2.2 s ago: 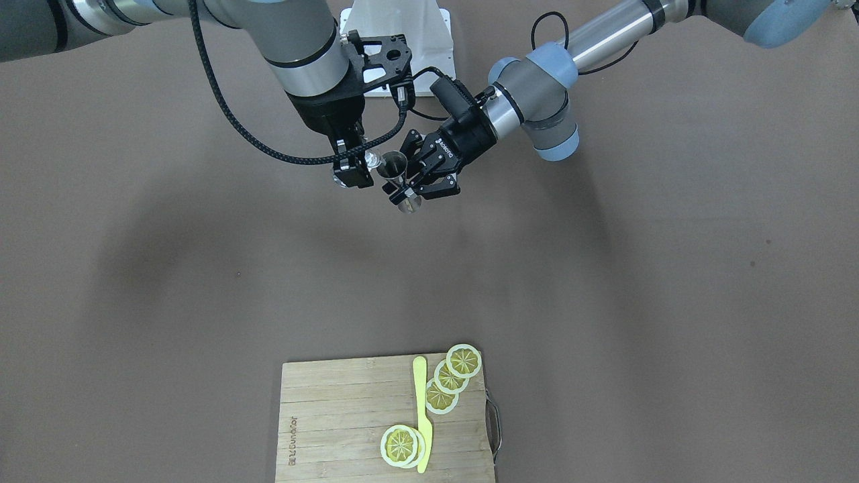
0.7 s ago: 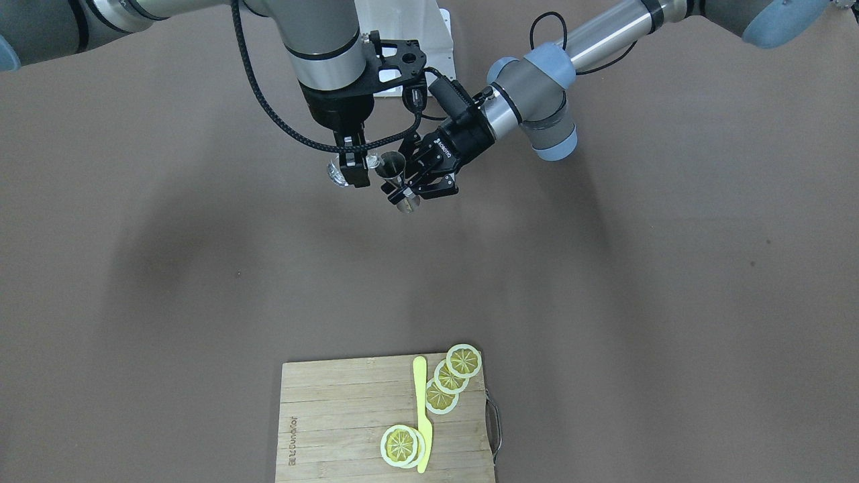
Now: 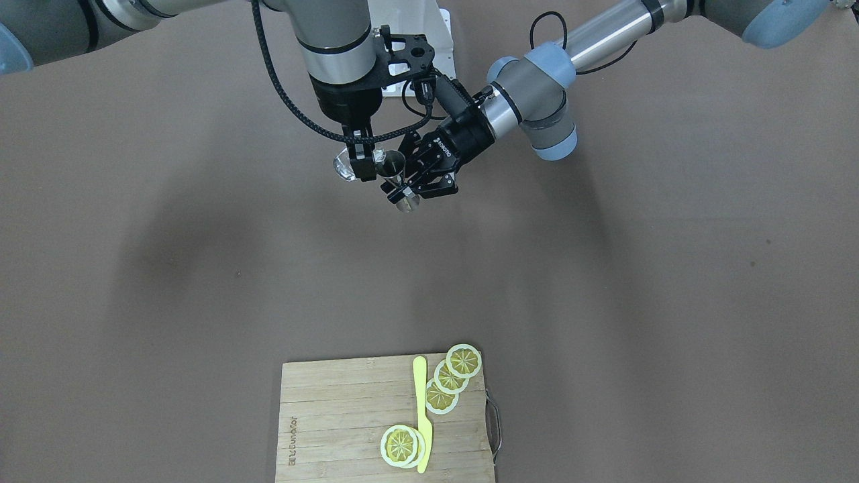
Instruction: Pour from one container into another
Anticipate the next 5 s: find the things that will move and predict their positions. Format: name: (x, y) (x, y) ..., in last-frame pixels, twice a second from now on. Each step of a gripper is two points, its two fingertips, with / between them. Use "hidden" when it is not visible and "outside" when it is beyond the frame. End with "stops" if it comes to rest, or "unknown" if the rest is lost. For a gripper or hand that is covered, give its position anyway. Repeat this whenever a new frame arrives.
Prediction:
steel double-cone jigger: (400, 182) (400, 182) (400, 182) (400, 182) (400, 182) (399, 183) (399, 184) (397, 182) (393, 180) (383, 171) (380, 170)
small clear glass cup: (358, 165) (358, 163) (358, 161) (358, 159) (358, 157) (357, 156) (355, 155) (355, 150) (356, 142) stops
robot's left gripper: (389, 201)/(383, 192) (389, 201)/(383, 192) (389, 201)/(384, 192) (390, 201)/(384, 193) (390, 202)/(385, 193) (389, 201)/(384, 192) (390, 203)/(384, 195) (388, 203)/(382, 195) (383, 200)/(378, 191) (372, 189)/(367, 180) (370, 188)/(366, 179)
robot's right gripper: (364, 154)/(368, 180) (365, 152)/(369, 178) (364, 151)/(370, 176) (363, 149)/(368, 174) (363, 147)/(368, 172) (361, 146)/(367, 171) (359, 146)/(364, 171) (359, 144)/(365, 169) (359, 134)/(365, 159) stops

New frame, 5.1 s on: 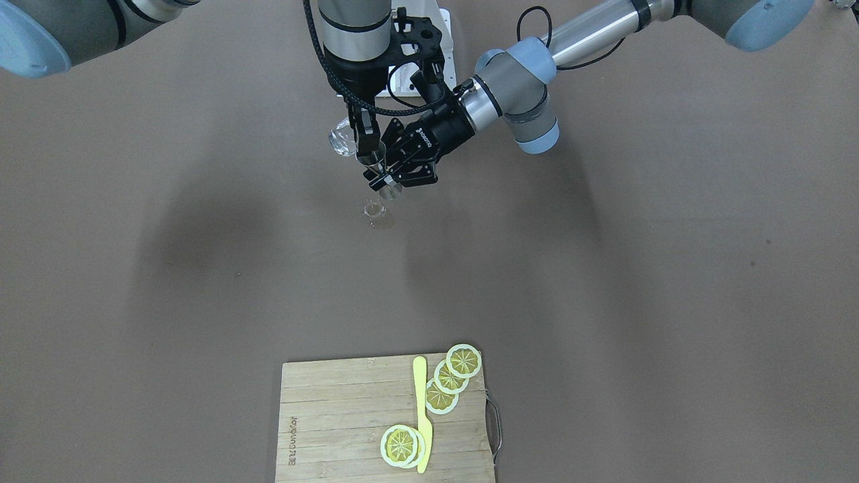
steel double-cone jigger: (380, 170) (380, 170) (380, 170) (381, 171) (382, 172) (383, 174) (415, 201) (447, 228) (499, 240) (550, 242) (575, 245)
small clear glass cup: (353, 140) (352, 139) (352, 138) (333, 142) (310, 146) (286, 151) (225, 167) (164, 184) (99, 207) (45, 231) (10, 250)
robot's left gripper: (370, 188)/(366, 179) (371, 189)/(366, 180) (371, 189)/(366, 180) (372, 190)/(367, 181) (373, 192)/(368, 183) (374, 193)/(369, 185) (390, 213)/(384, 204) (434, 251)/(426, 243) (486, 265)/(477, 257) (561, 261)/(550, 254) (577, 262)/(565, 257)
robot's right gripper: (357, 130)/(363, 155) (358, 129)/(365, 154) (356, 130)/(362, 155) (345, 127)/(351, 151) (322, 132)/(326, 158) (291, 150)/(292, 177) (240, 167)/(237, 196) (185, 178)/(178, 209) (127, 202)/(117, 236) (67, 219)/(54, 254) (23, 232)/(9, 268)

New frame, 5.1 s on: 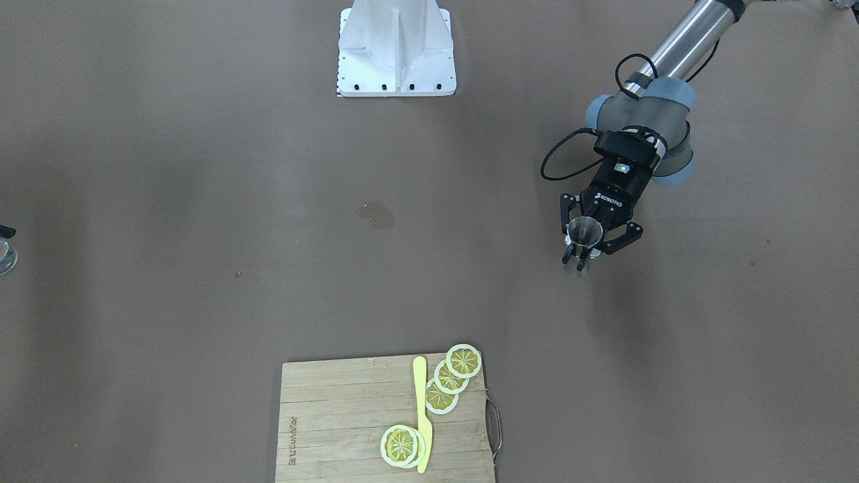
steel double-cone jigger: (581, 246) (590, 259) (600, 273) (611, 281) (630, 271) (649, 260) (664, 253) (663, 255) (657, 248) (649, 240) (650, 232)
small clear glass cup: (1, 255) hidden hidden hidden hidden hidden hidden hidden hidden hidden (34, 289)
robot's left gripper: (578, 268)/(566, 263) (585, 293)/(572, 286) (591, 302)/(578, 295) (606, 313)/(591, 307) (616, 305)/(602, 300) (637, 283)/(624, 279) (666, 278)/(652, 275) (659, 279)/(645, 276) (634, 277)/(621, 274) (633, 264)/(618, 261) (662, 259)/(647, 258)
robot's right gripper: (13, 235)/outside outside outside outside outside outside outside outside outside (17, 294)/outside (73, 285)/(42, 309)

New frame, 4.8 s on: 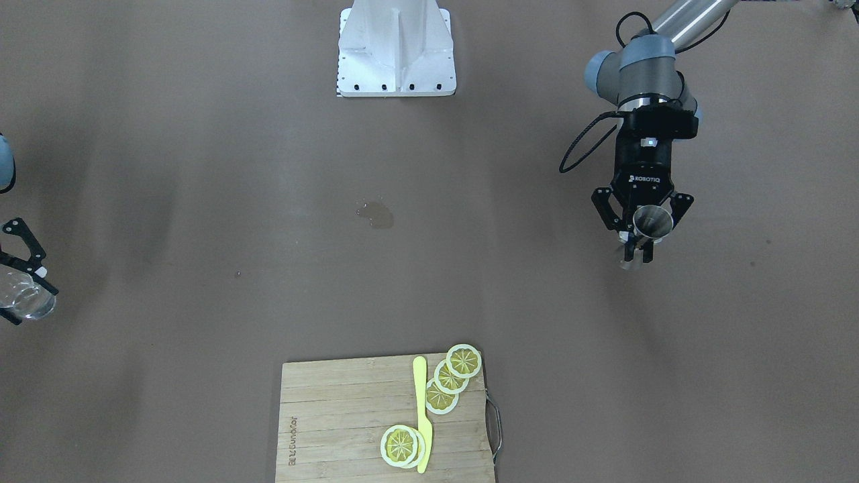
steel double-cone jigger: (644, 235) (662, 227) (680, 219) (692, 215) (682, 221) (672, 226) (662, 231) (652, 233) (642, 236) (637, 237) (630, 239)
small clear glass cup: (26, 294) (53, 280) (81, 267) (103, 257) (109, 259) (114, 261) (117, 262) stops
robot's left gripper: (650, 262)/(635, 261) (685, 243)/(671, 244) (703, 235)/(691, 237) (699, 236)/(688, 238) (689, 243)/(679, 245) (679, 247)/(669, 249) (665, 251)/(655, 254) (655, 255)/(645, 257) (648, 254)/(638, 256) (643, 254)/(633, 256) (640, 254)/(630, 256)
robot's right gripper: (56, 293)/(24, 318) (93, 267)/(65, 289) (120, 263)/(94, 283) (126, 257)/(101, 277) (133, 257)/(108, 275) (135, 261)/(111, 279) (137, 263)/(113, 281) (136, 263)/(112, 281) (139, 260)/(108, 283) (142, 251)/(97, 284) (131, 250)/(84, 284)

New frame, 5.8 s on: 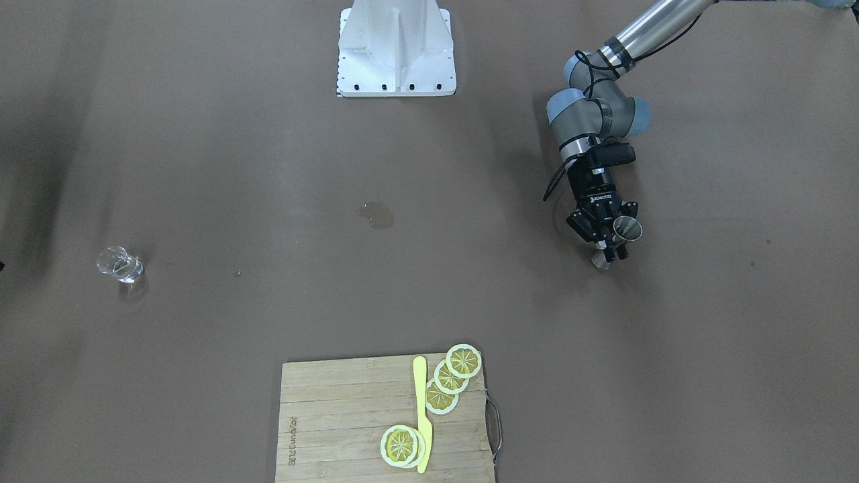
robot's left gripper: (624, 259)/(614, 261) (622, 260)/(611, 262) (622, 259)/(606, 262) (628, 255)/(597, 261) (633, 246)/(588, 256) (619, 238)/(575, 245) (614, 218)/(569, 224) (622, 194)/(577, 197) (644, 159)/(595, 161) (655, 134)/(602, 135) (660, 143)/(602, 145)

